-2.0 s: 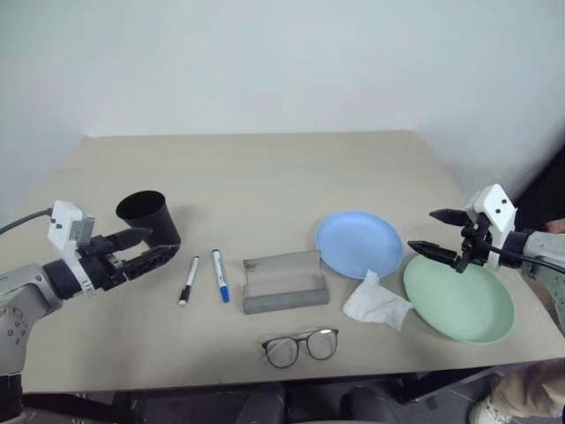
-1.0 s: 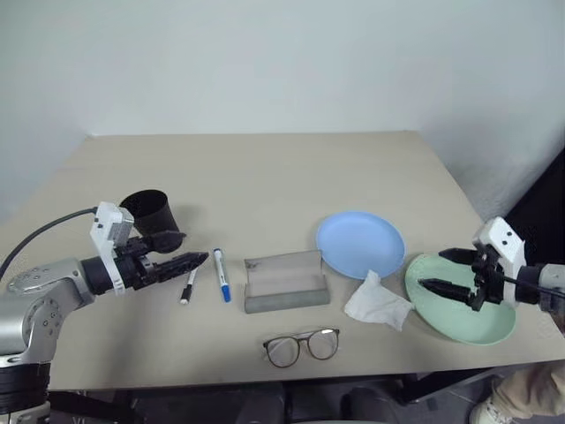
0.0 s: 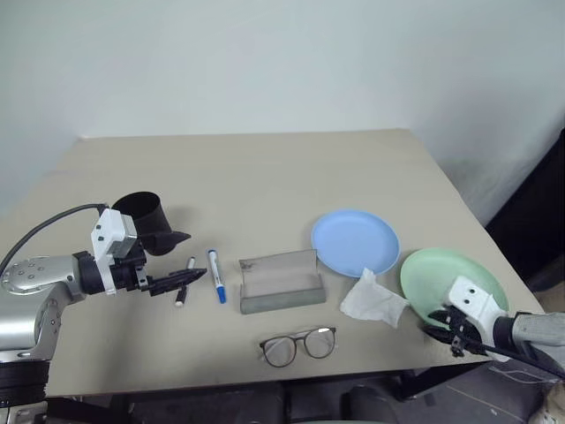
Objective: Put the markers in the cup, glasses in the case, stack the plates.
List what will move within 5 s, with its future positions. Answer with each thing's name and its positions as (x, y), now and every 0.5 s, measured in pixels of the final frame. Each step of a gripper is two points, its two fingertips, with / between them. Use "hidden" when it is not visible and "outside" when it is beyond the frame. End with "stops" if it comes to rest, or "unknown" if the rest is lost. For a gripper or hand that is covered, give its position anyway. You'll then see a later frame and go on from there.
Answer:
green plate: (454, 294) (463, 268) (404, 222) (355, 225) (340, 238) stops
white tissue: (372, 301) (369, 297) (362, 297) (360, 298) (360, 298) (360, 298) (360, 298) (356, 295) (351, 291) (345, 273) (346, 242)
grey glasses case: (281, 282) (278, 281) (269, 283) stops
black-capped marker: (185, 282) (181, 284) (170, 288) stops
blue-capped marker: (217, 276) (214, 277) (204, 280) stops
left gripper: (192, 236)/(207, 270) (189, 237)/(206, 271) (189, 233)/(207, 266) (186, 233)/(205, 265) (180, 236)/(202, 268) (177, 236)/(200, 268) (177, 235)/(200, 267) (176, 235)/(200, 267) (176, 235)/(200, 267) (177, 233)/(201, 265) (192, 242)/(213, 275)
right gripper: (428, 315)/(421, 328) (443, 287)/(439, 293) (395, 250)/(391, 255) (355, 254)/(353, 260) (342, 263)/(341, 270) (375, 245)/(375, 263) (384, 275)/(385, 315) (376, 280)/(376, 311) (377, 284)/(376, 293) (371, 266)/(367, 275) (371, 229)/(369, 245)

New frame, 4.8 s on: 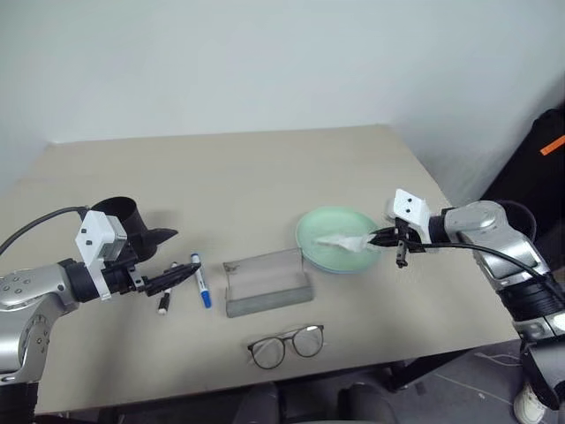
dark-framed glasses: (287, 345) (286, 345) (285, 345) (285, 345) (285, 345) (285, 345) (292, 321) (299, 296) (285, 273) (270, 276) (266, 289)
left gripper: (178, 231)/(201, 263) (214, 257)/(231, 292) (252, 281)/(263, 320) (292, 298)/(297, 340) (290, 323)/(290, 340) (291, 325)/(291, 342) (298, 306)/(299, 318) (305, 286)/(307, 293) (291, 266)/(293, 271) (275, 271)/(279, 276) (273, 282)/(276, 296)
right gripper: (370, 233)/(367, 242) (372, 223)/(371, 249) (372, 219)/(374, 259) (366, 237)/(371, 279) (366, 239)/(369, 280) (365, 240)/(368, 281) (364, 240)/(366, 280) (362, 240)/(364, 279) (359, 238)/(362, 278) stops

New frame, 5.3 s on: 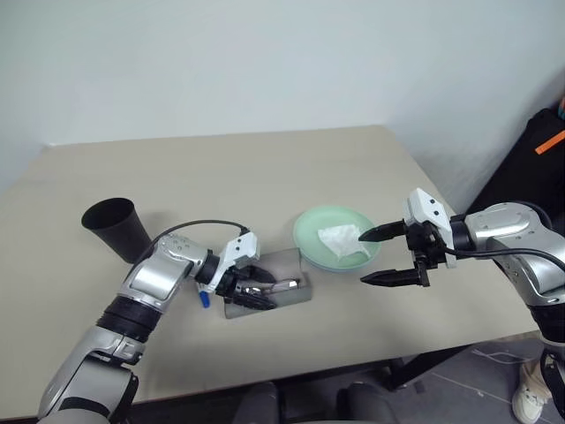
grey glasses case: (266, 284) (266, 284) (266, 286) (265, 296) stops
left gripper: (276, 281)/(277, 306) (281, 248)/(283, 260) (269, 247)/(270, 250) (265, 278)/(266, 282) (260, 284)/(261, 286) (187, 247)/(216, 265) (154, 254)/(185, 269) (155, 269)/(180, 275) (156, 277)/(177, 280) (158, 280)/(175, 282) (159, 284)/(172, 284)

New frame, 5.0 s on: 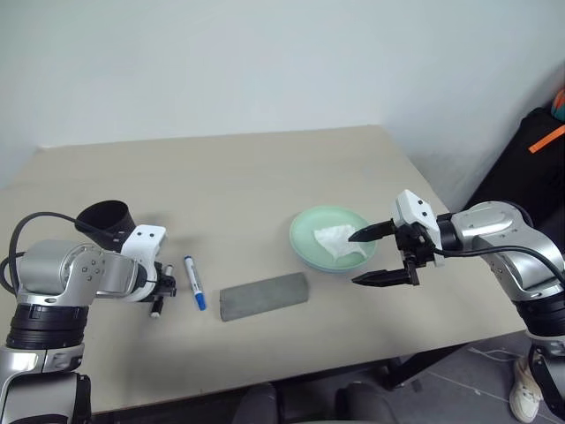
black-capped marker: (162, 291) (161, 290) (149, 254) (128, 218) (107, 181) hidden hidden hidden hidden hidden hidden
left gripper: (159, 284)/(172, 284) (158, 281)/(170, 282) (146, 245)/(157, 247) (123, 212)/(134, 212) (100, 178)/(111, 177) (119, 184)/(140, 184) (158, 199)/(193, 200) (169, 221)/(207, 221) (172, 238)/(205, 235) (175, 254)/(204, 249) (180, 260)/(203, 255)
right gripper: (348, 239)/(351, 280) (348, 239)/(351, 280) (348, 229)/(350, 269) (349, 213)/(349, 251) (351, 197)/(349, 233) (351, 194)/(348, 230) (349, 195)/(347, 231) (348, 196)/(346, 232) (348, 197)/(345, 234) stops

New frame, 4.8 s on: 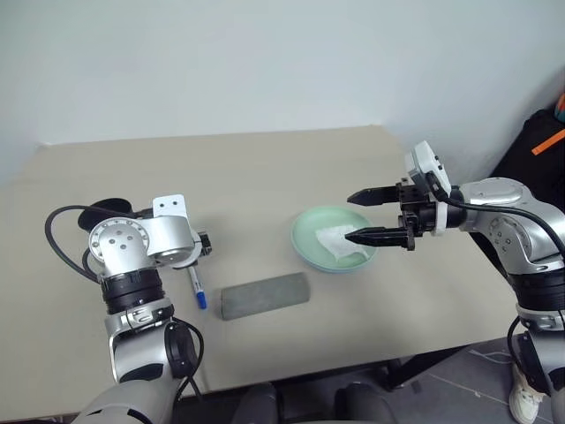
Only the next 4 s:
blue-capped marker: (196, 282) (196, 274) (197, 267) (182, 204) (142, 144) (105, 158) (94, 177) (107, 202) (124, 230)
left gripper: (177, 261)/(203, 256) (183, 257)/(202, 253) (189, 252)/(201, 251) (175, 189)/(187, 189) (132, 128)/(144, 128) (94, 143)/(107, 142) (82, 165)/(96, 163) (77, 158)/(107, 160) (72, 144)/(122, 151)

